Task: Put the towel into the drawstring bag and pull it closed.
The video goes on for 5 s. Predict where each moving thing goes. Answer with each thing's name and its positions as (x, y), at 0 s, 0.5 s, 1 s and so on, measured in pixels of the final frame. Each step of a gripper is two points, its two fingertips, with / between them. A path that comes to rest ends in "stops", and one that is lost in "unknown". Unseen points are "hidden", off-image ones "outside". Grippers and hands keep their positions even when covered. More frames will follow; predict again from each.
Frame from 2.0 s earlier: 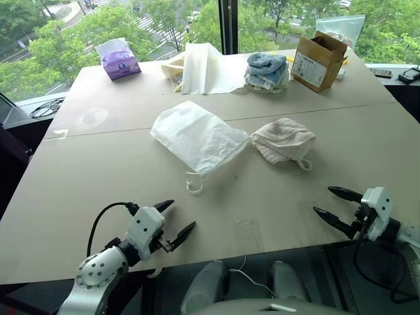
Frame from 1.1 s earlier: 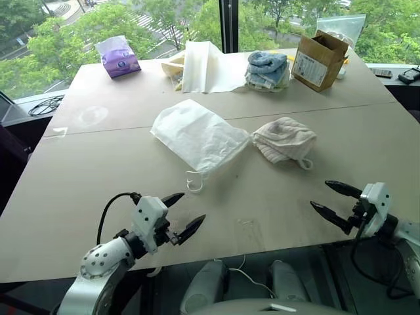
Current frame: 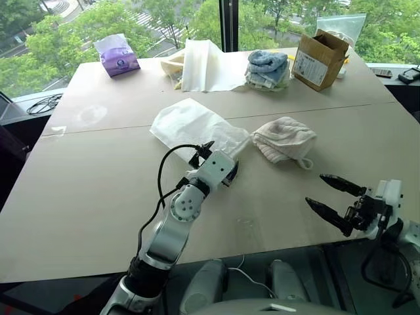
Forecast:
white drawstring bag: (199, 136) (199, 135) (197, 131) (196, 125) (194, 123) (203, 122) (212, 124) (209, 118) (212, 118) (214, 119) (223, 110)
beige ribbed towel: (283, 140) (283, 140) (283, 140) (283, 140) (283, 140) (283, 140) (282, 139) (279, 137) (275, 136) (271, 135) (310, 94)
left gripper: (215, 141)/(238, 161) (209, 136)/(230, 157) (203, 138)/(222, 157) (192, 136)/(211, 151) (194, 139)/(204, 147) (200, 138)/(204, 142) (201, 134)/(204, 137) (195, 123)/(199, 125) (197, 122)/(202, 124) (200, 120)/(204, 123) (210, 104)/(214, 106)
right gripper: (320, 175)/(305, 198) (322, 175)/(307, 196) (322, 174)/(307, 196) (322, 172)/(307, 194) (323, 171)/(307, 193) (326, 155)/(307, 173) (314, 122)/(298, 132) (296, 110)/(289, 112) (286, 119)/(281, 121) (276, 128)/(273, 130) (321, 90)/(318, 93)

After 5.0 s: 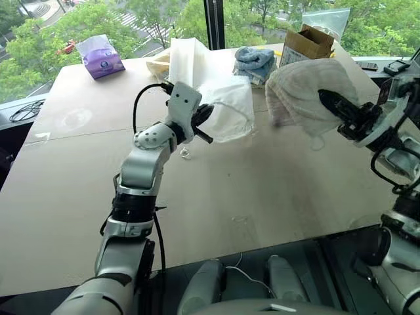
white drawstring bag: (223, 110) (228, 114) (215, 105) (219, 109) (235, 105) (232, 113) (228, 121) (230, 124) (230, 123) (232, 124) (239, 125)
beige ribbed towel: (310, 94) (243, 161) (255, 133) (237, 131) (244, 124) (243, 128) (242, 133) (244, 135) (242, 133) (246, 134) (255, 135)
left gripper: (210, 104)/(214, 106) (219, 107)/(223, 110) (223, 125)/(228, 127) (233, 125)/(237, 127) (241, 126)/(245, 128) (241, 122)/(245, 124) (241, 117)/(245, 119) (240, 113)/(243, 115) (238, 111)/(241, 113) (241, 110)/(246, 113) (235, 122)/(243, 125)
right gripper: (321, 90)/(318, 93) (247, 160)/(245, 162) (262, 126)/(259, 128) (237, 131)/(234, 133) (241, 128)/(238, 131) (250, 125)/(241, 130) (260, 123)/(245, 128) (284, 124)/(264, 136) (282, 125)/(268, 136) (288, 117)/(284, 120) (305, 111)/(302, 114)

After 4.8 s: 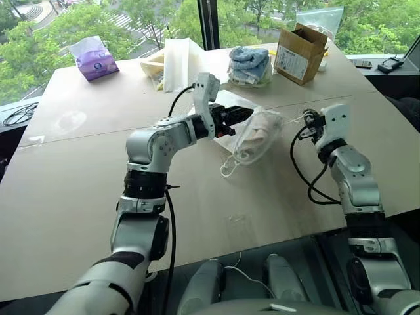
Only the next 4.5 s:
white drawstring bag: (238, 125) (240, 125) (242, 126) (242, 126) (245, 115) (243, 103) (239, 82) (238, 85) (241, 97) (244, 108)
beige ribbed towel: (254, 134) (256, 137) (258, 138) (257, 140) (253, 127) (245, 111) (239, 112) (238, 110) (242, 108) (245, 116)
left gripper: (245, 108)/(254, 110) (220, 143)/(228, 148) (227, 157)/(235, 164) (219, 150)/(224, 154) (175, 134)/(179, 136) (138, 83)/(141, 84) outside (89, 75)/(93, 77) (99, 80)/(103, 81) (133, 89)/(137, 91)
right gripper: (306, 111)/(303, 114) (303, 111)/(300, 114) (303, 110)/(300, 112) (306, 111)/(303, 114) (330, 117)/(327, 119) (351, 83)/(347, 84) outside (381, 64)/(378, 65) (378, 75)/(375, 76) (348, 93)/(345, 94)

